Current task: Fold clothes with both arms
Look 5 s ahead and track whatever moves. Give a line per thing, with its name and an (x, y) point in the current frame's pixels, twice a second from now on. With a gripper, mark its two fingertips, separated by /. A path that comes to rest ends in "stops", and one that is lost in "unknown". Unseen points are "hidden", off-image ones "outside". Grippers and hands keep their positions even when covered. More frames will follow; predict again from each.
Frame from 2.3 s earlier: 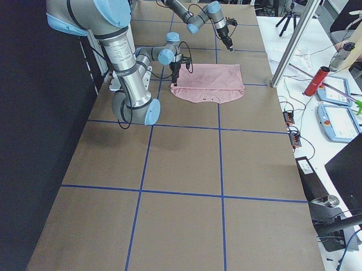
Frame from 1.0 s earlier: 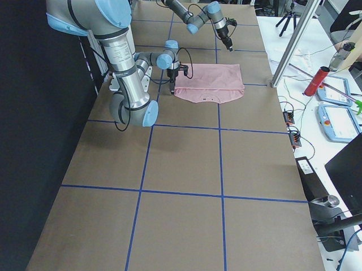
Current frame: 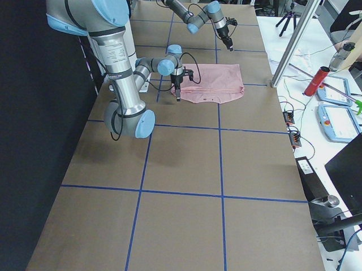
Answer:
robot's right gripper: (178, 94)/(178, 102) (188, 85)/(188, 93) (190, 86)/(191, 94) (191, 92)/(192, 99) (193, 94)/(194, 102) (196, 84)/(195, 93) (192, 81)/(186, 89) (188, 86)/(181, 93) (185, 87)/(178, 93) (182, 88)/(175, 94) (179, 91)/(177, 93)

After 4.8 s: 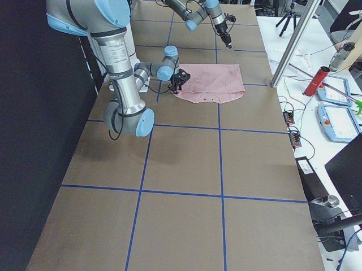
robot's left gripper: (228, 48)/(230, 49) (228, 48)/(230, 49) (228, 48)/(230, 49) (228, 48)/(230, 49) (228, 48)/(230, 49) (228, 47)/(230, 49) (214, 51)/(217, 52) (189, 57)/(192, 58) (177, 62)/(181, 64) (173, 63)/(177, 66) (172, 65)/(175, 67)

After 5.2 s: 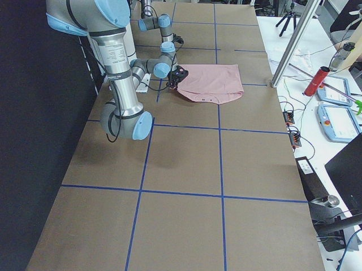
robot's left gripper: (172, 65)/(174, 67) (173, 65)/(173, 65) (169, 49)/(170, 49) (187, 44)/(188, 44) (205, 52)/(205, 52) (212, 57)/(212, 57) (224, 59)/(226, 60) (223, 50)/(227, 54) (226, 26)/(225, 31) outside/(228, 4) outside
robot's right gripper: (176, 89)/(176, 90) (176, 89)/(176, 89) (167, 79)/(167, 79) (185, 77)/(185, 77) (201, 81)/(201, 81) (211, 86)/(211, 86) (232, 92)/(229, 96) (244, 95)/(237, 105) (249, 122)/(248, 136) (255, 146)/(258, 164) (241, 150)/(244, 169)

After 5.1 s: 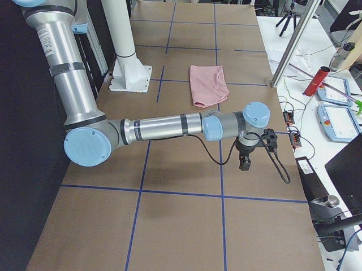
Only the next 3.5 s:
robot's right gripper: (239, 149)/(242, 167) (232, 153)/(234, 171) (227, 158)/(229, 177) (222, 164)/(224, 183) (215, 172)/(216, 191) (214, 173)/(215, 192) (217, 171)/(217, 190) (215, 171)/(217, 190)

